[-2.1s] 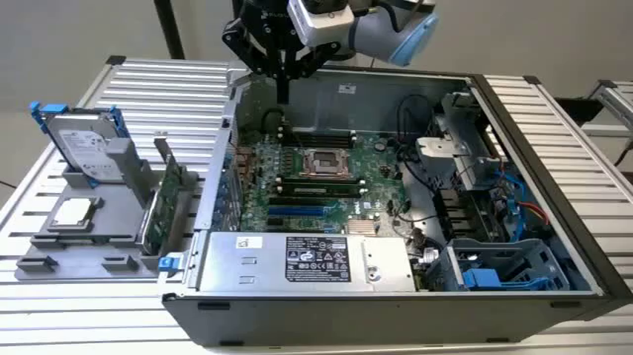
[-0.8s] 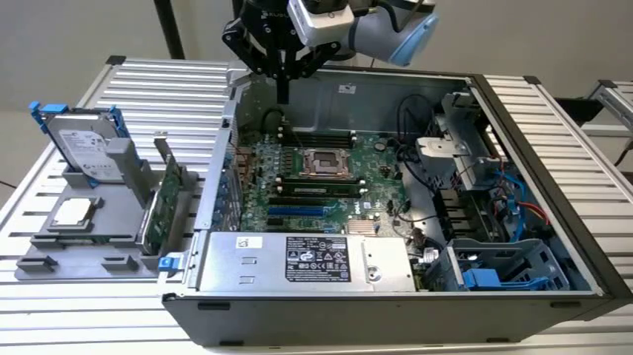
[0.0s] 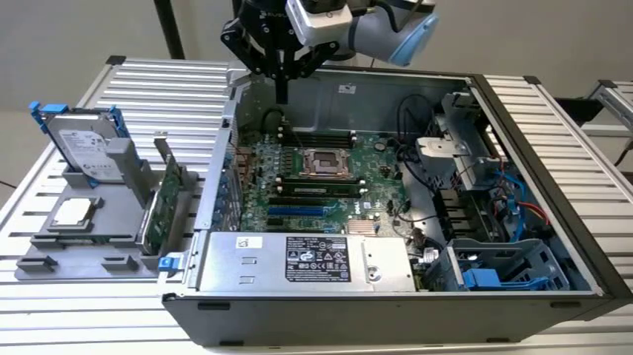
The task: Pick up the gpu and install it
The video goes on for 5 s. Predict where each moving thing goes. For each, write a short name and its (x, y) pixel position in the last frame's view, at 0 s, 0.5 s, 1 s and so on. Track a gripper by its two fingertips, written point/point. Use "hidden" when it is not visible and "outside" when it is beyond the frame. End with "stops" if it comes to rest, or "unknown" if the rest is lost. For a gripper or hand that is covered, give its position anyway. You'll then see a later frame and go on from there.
gripper: (282, 101)/(282, 101) (275, 101)/(275, 101) (270, 101)/(270, 101) (265, 101)/(265, 101) (260, 101)/(260, 101) (255, 100)/(255, 100) (250, 100)/(250, 100) (245, 100)/(245, 100) (241, 100)/(241, 100) (237, 100)/(237, 100) (232, 100)/(232, 100)

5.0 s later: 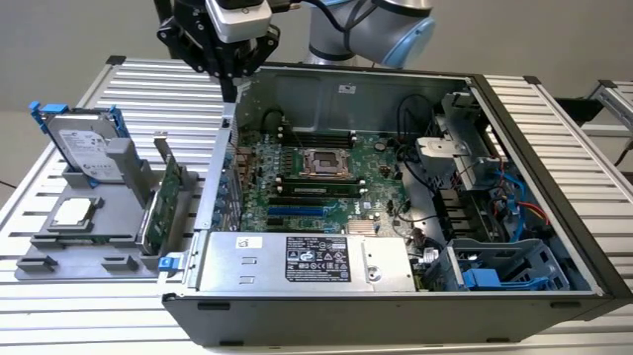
gripper: (232, 100)/(232, 100) (226, 100)/(226, 100) (221, 99)/(221, 99) (216, 99)/(216, 99) (210, 99)/(210, 99) (203, 99)/(203, 99) (197, 99)/(197, 99) (191, 99)/(191, 99) (185, 99)/(185, 99) (179, 98)/(179, 98) (173, 98)/(173, 98)

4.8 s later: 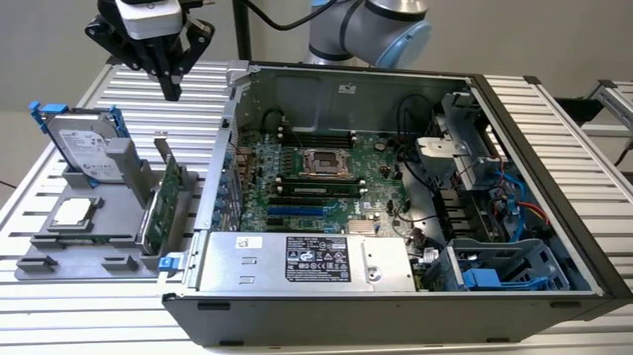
gripper: (175, 98)/(175, 98) (170, 98)/(170, 98) (164, 98)/(164, 98) (159, 98)/(159, 98) (154, 98)/(154, 98) (149, 98)/(149, 98) (145, 97)/(145, 97) (142, 97)/(142, 97) stops

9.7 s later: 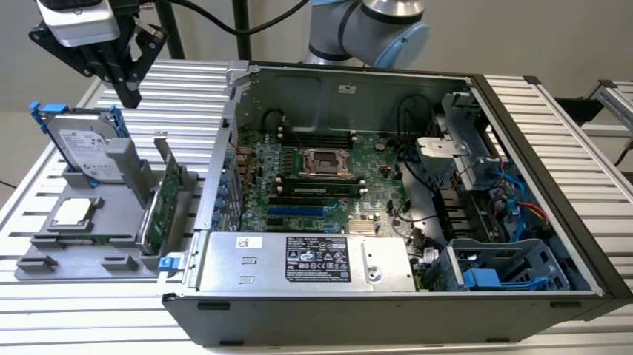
gripper: (136, 105)/(136, 105) (135, 106)/(135, 106) (134, 107)/(134, 107) (133, 109)/(133, 109) (132, 113)/(132, 113) (130, 117)/(130, 117) (127, 122)/(127, 122) (124, 127)/(124, 127) (120, 133)/(120, 133) (117, 138)/(117, 138) (116, 140)/(116, 140)

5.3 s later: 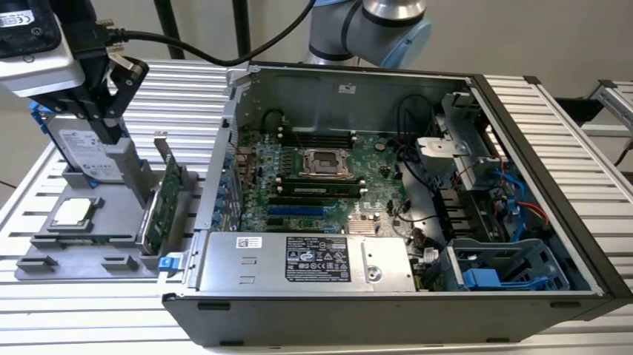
gripper: (116, 140)/(116, 140) (116, 140)/(116, 140) (115, 140)/(115, 140) (119, 140)/(110, 139) (150, 134)/(69, 129) (150, 134)/(69, 129) (150, 134)/(69, 129) (151, 135)/(70, 131) stops

